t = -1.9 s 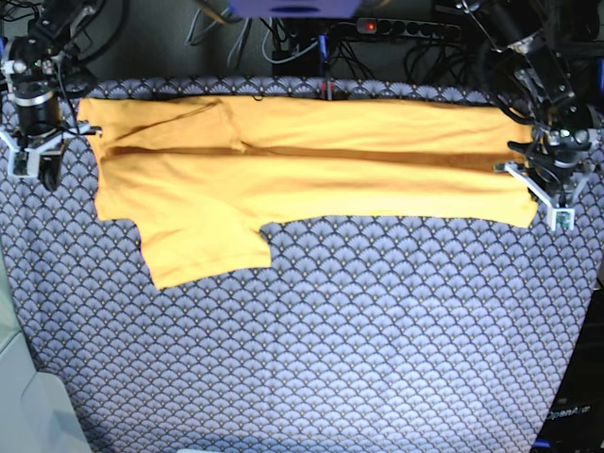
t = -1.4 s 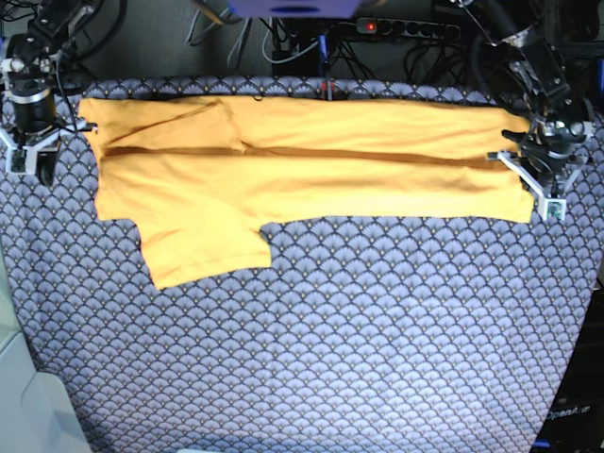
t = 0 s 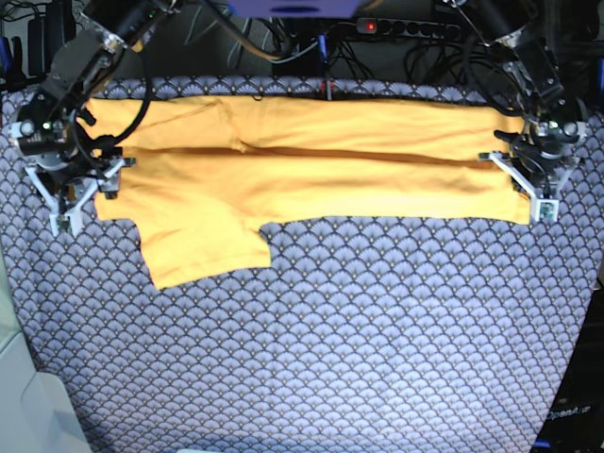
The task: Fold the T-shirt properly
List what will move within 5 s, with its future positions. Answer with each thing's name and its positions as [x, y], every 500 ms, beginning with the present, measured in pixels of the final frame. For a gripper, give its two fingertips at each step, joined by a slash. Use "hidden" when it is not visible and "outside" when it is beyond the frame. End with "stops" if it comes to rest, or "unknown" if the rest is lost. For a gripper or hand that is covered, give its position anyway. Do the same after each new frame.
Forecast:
yellow T-shirt: [288, 170] [288, 170] [288, 170] [288, 170] [287, 169] [289, 166] [290, 163] [292, 157] stops
robot's left gripper: [516, 188]/[515, 188] [517, 188]/[515, 188] [517, 191]/[516, 191] [517, 191]/[515, 191] [518, 191]/[516, 191] [519, 186]/[517, 186] [530, 190]/[528, 189] [529, 175]/[528, 175] [537, 174]/[536, 174] [533, 170]/[505, 165] [537, 162]/[510, 158]
robot's right gripper: [114, 193]/[81, 194] [120, 195]/[87, 196] [125, 191]/[93, 193] [138, 175]/[111, 177] [107, 189]/[105, 189] [105, 157]/[103, 157] [114, 137]/[113, 138] [116, 124]/[114, 124] [113, 125]/[111, 125] [108, 117]/[82, 121] [60, 155]/[33, 159]

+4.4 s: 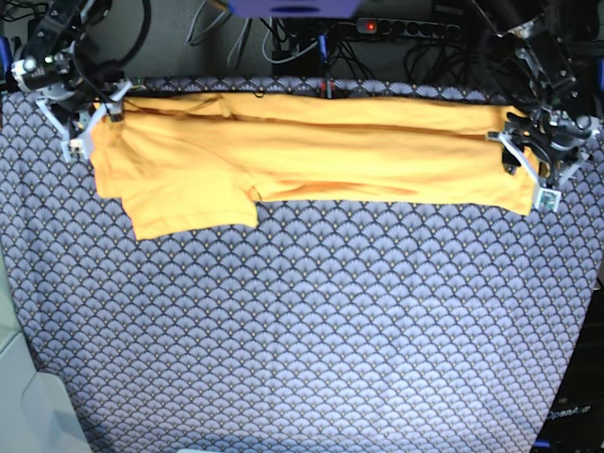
yellow T-shirt: [293, 154] [293, 154] [293, 154] [293, 154] [293, 154] [293, 154] [293, 154] [300, 152] [307, 150] stops
robot's left gripper: [534, 174]/[506, 168] [538, 161]/[511, 158] [539, 162]/[512, 158] [550, 156]/[522, 154] [549, 156]/[522, 154] [549, 155]/[522, 153] [549, 155]/[522, 153] [559, 168]/[531, 166] [564, 161]/[536, 159] [564, 161]/[536, 159] [586, 154]/[553, 154]
robot's right gripper: [118, 115]/[95, 119] [62, 149]/[34, 153] [111, 215]/[83, 223] [145, 219]/[120, 226] [147, 229]/[122, 237] [164, 220]/[139, 227] [150, 221]/[148, 222] [132, 205]/[130, 206] [118, 165]/[116, 166] [121, 149]/[119, 150] [133, 136]/[118, 142]

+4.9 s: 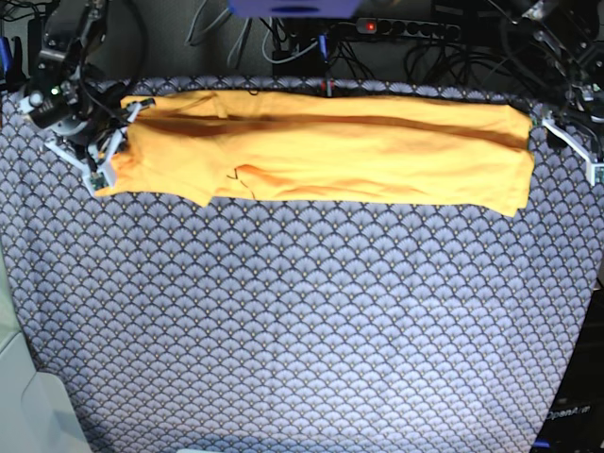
yellow T-shirt: [311, 149] [311, 150] [311, 150] [310, 150] [309, 150] [308, 146] [301, 146] [289, 148] [276, 148] [262, 148] [251, 148]
robot's left gripper: [588, 152]/[555, 152] [574, 163]/[541, 164] [570, 171]/[537, 174] [540, 167]/[509, 171] [521, 158]/[491, 164] [504, 157]/[500, 157] [516, 173]/[511, 173] [455, 193]/[451, 191] [392, 185]/[388, 182] [319, 176]/[314, 176] [277, 175]/[273, 175]
robot's right gripper: [129, 141]/[119, 145] [143, 133]/[121, 141] [144, 136]/[122, 143] [144, 138]/[122, 145] stops

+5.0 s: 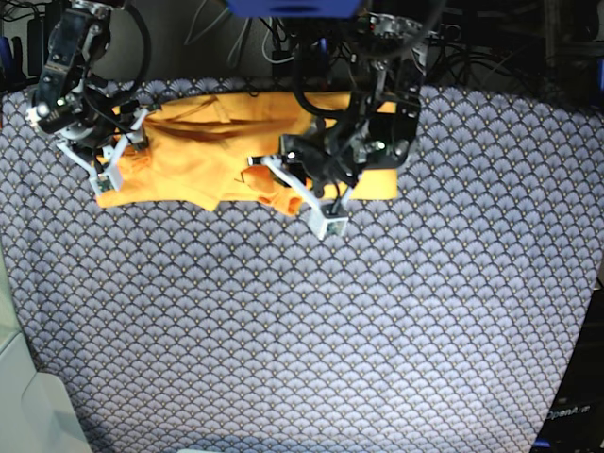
robot's left gripper: [277, 174]/[272, 174] [261, 176]/[256, 175] [265, 176]/[238, 174] [299, 194]/[272, 192] [367, 164]/[342, 167] [367, 181]/[343, 184] [370, 179]/[346, 183] [370, 176]/[346, 180] [374, 175]/[350, 179] [375, 176]/[351, 179] [375, 184]/[351, 187]
robot's right gripper: [146, 141]/[124, 149] [149, 142]/[126, 150] [149, 142]/[127, 151] [148, 142]/[126, 151] [135, 149]/[112, 158] [102, 163]/[69, 172] [123, 159]/[92, 165] [123, 163]/[94, 168] [135, 174]/[111, 174] [138, 160]/[128, 160] [124, 157]/[120, 158]

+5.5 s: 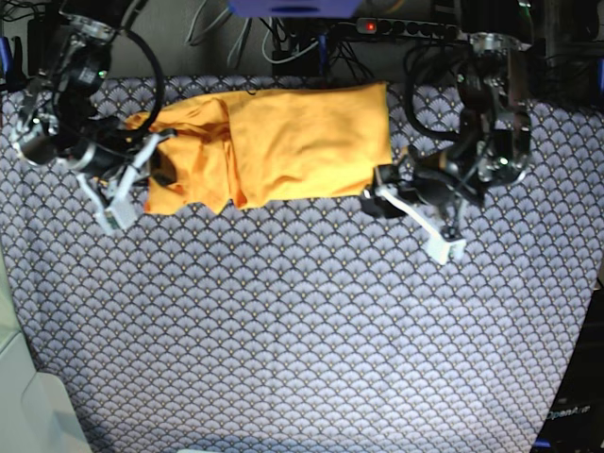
yellow T-shirt: [264, 146] [283, 147] [301, 147] [318, 147] [324, 148] [330, 148] [338, 147] [344, 147] stops
robot's left gripper: [389, 203]/[364, 206] [423, 163]/[401, 170] [402, 159]/[379, 165] [395, 160]/[372, 166] [428, 160]/[405, 168] [436, 145]/[415, 155] [453, 128]/[431, 137] [509, 113]/[487, 123] [528, 111]/[507, 122] [542, 115]/[522, 126] [560, 121]/[540, 132]
robot's right gripper: [176, 178]/[171, 180] [245, 183]/[240, 186] [305, 179]/[301, 183] [327, 184]/[323, 188] [357, 166]/[353, 171] [393, 153]/[390, 157] [398, 156]/[389, 168] [413, 140]/[395, 169] [359, 173]/[352, 186] [354, 137]/[352, 140] [376, 109]/[375, 112]

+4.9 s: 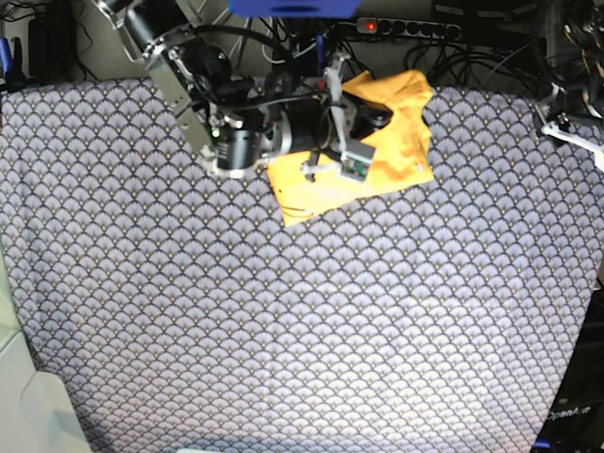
yellow T-shirt: [347, 143] [347, 143] [347, 145] [346, 148] [333, 153] [315, 158] [308, 161] [304, 162] [297, 165] [293, 173] [293, 173]
robot's left gripper: [558, 119]/[538, 131] [520, 114]/[510, 119] [445, 121]/[445, 121] [422, 144]/[422, 144] [383, 154]/[383, 154] [368, 177]/[367, 177] [383, 225]/[383, 225] [370, 167]/[370, 167] [353, 175]/[353, 175] [336, 252]/[336, 252] [390, 171]/[390, 172]
robot's right gripper: [387, 110]/[386, 114] [269, 171]/[267, 173] [157, 201]/[155, 203] [162, 165]/[160, 166] [172, 161]/[170, 162] [185, 149]/[183, 151] [210, 136]/[208, 138] [212, 139]/[210, 140] [227, 124]/[225, 126] [249, 99]/[247, 102] [197, 127]/[195, 129]

